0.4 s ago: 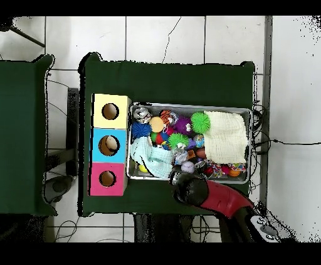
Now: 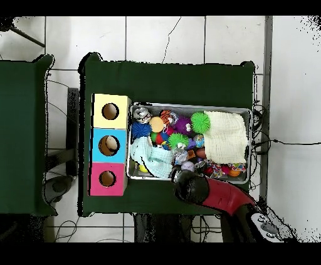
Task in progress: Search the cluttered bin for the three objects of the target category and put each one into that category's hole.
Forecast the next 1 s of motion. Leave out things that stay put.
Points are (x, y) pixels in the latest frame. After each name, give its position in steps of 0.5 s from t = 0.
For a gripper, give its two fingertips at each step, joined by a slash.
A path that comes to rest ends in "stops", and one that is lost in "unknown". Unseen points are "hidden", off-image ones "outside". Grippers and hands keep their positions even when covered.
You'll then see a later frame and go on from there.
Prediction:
gripper: (179, 175)/(188, 178) (181, 172)/(190, 175) (182, 169)/(192, 172)

